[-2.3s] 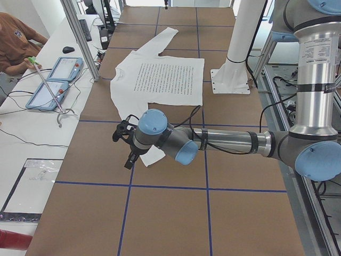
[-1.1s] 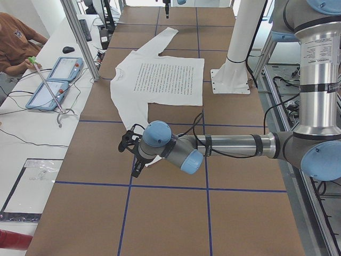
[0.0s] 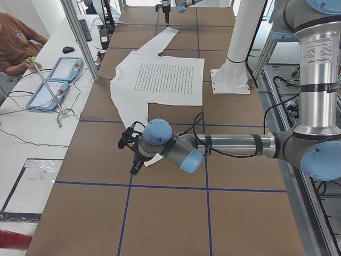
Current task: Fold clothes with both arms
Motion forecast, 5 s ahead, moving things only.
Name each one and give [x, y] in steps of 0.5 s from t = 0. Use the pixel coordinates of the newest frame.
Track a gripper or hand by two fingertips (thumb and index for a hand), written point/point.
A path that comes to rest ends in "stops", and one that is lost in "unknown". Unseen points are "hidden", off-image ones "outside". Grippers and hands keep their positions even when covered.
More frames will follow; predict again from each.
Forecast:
robot's right gripper: [168, 27]/[168, 24] [168, 29]/[169, 25] [168, 30]/[169, 27] [168, 30]/[168, 29] [166, 28]/[166, 28] [159, 29]/[159, 29] [147, 45]/[147, 45] [138, 67]/[138, 67] [146, 85]/[146, 85] [145, 87]/[145, 87] [143, 87]/[143, 87]

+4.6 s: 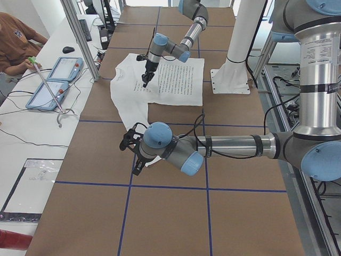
robot's left gripper: [136, 169]/[146, 152] [137, 169]/[146, 152] [137, 169]/[146, 152] [141, 163]/[149, 146] [137, 163]/[140, 147] [135, 168]/[138, 153] [142, 167]/[144, 155] [145, 167]/[146, 157] [147, 170]/[148, 160] [148, 167]/[148, 163] [148, 163]/[148, 163]
robot's right gripper: [144, 87]/[144, 87] [142, 87]/[143, 87] [140, 87]/[140, 87] [136, 85]/[142, 84] [136, 75]/[145, 75] [140, 61]/[148, 62] [141, 48]/[149, 49] stops

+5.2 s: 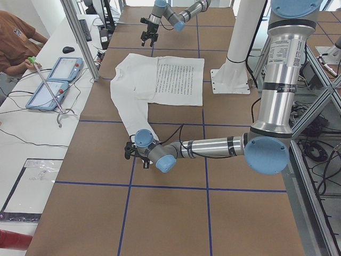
white printed long-sleeve shirt: [153, 89] [153, 87] [153, 86] [153, 84] [154, 81] [155, 80] stops
robot's left gripper: [148, 161]/[148, 161] [149, 139]/[149, 139] [141, 104]/[141, 104] [145, 75]/[145, 75] [147, 59]/[147, 59] [146, 51]/[146, 51] [150, 52]/[149, 52] [151, 51]/[151, 51] [153, 50]/[153, 50] [154, 49]/[154, 46] [155, 49]/[154, 43]
robot's right gripper: [143, 46]/[150, 47] [142, 42]/[150, 43] [143, 40]/[151, 40] [145, 37]/[152, 37] [149, 33]/[156, 34] [152, 31]/[159, 32] [153, 31]/[160, 31] [154, 31]/[160, 31] [154, 31]/[160, 31] [154, 31]/[161, 31] [155, 34]/[161, 35]

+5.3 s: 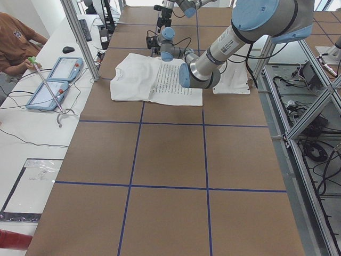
human hand: [35, 61]/[41, 67] [35, 61]/[41, 67] [35, 61]/[41, 67] [35, 61]/[41, 67] [35, 61]/[41, 67] [35, 61]/[41, 67] [35, 61]/[41, 67] [34, 61]/[40, 66] [25, 59]/[29, 59] [19, 57]/[22, 55] outside
robot's left gripper: [154, 53]/[153, 47] [154, 56]/[153, 50] [155, 58]/[154, 52] [157, 58]/[156, 51] [156, 58]/[155, 51] [155, 58]/[155, 52] [155, 60]/[154, 53] [155, 60]/[154, 54] [155, 61]/[154, 54] [157, 62]/[156, 55] [172, 72]/[171, 66]
robot's right gripper: [159, 34]/[165, 34] [168, 36]/[174, 36] [180, 46]/[186, 44] [191, 54]/[197, 51] [199, 59]/[204, 54] [202, 61]/[206, 57] [202, 61]/[205, 59] [203, 61]/[204, 59] [203, 60]/[204, 59] [204, 59]/[204, 59] [205, 56]/[205, 56]

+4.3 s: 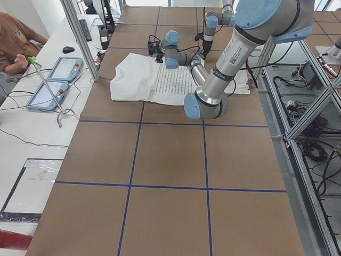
human hand: [19, 57]/[22, 55] outside outside outside outside [42, 46]/[46, 49] stops
robot's left gripper: [155, 61]/[155, 54] [164, 67]/[163, 61] [184, 81]/[182, 75] [196, 93]/[194, 89] [205, 99]/[202, 95] [208, 101]/[205, 97] [209, 101]/[206, 97] [209, 102]/[206, 98] [208, 102]/[206, 100] [206, 98]/[206, 98] [209, 90]/[209, 90]
robot's right gripper: [204, 60]/[204, 60] [204, 57]/[204, 57] [205, 54]/[205, 54] stops

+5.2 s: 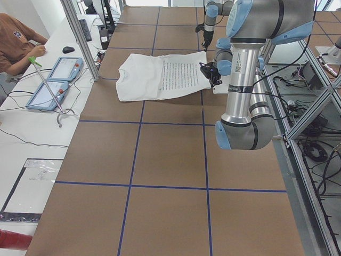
white printed long-sleeve shirt: [161, 76] [162, 77] [161, 78] [156, 78] [151, 78] [147, 79] stops
robot's left gripper: [212, 87]/[212, 87] [216, 82]/[216, 82] [199, 76]/[199, 76] [167, 79]/[167, 79] [144, 89]/[144, 89] [130, 93]/[130, 93] [126, 98]/[126, 98] [126, 98]/[126, 98] [125, 98]/[125, 94] stops
robot's right gripper: [205, 52]/[205, 52] [206, 50]/[206, 50] [193, 47]/[193, 47] [168, 45]/[168, 45] [147, 45]/[147, 45] [135, 46]/[135, 46] [134, 51]/[134, 51] [135, 52]/[135, 52] [132, 52]/[137, 50] [147, 52]/[153, 50] [160, 54]/[166, 53]

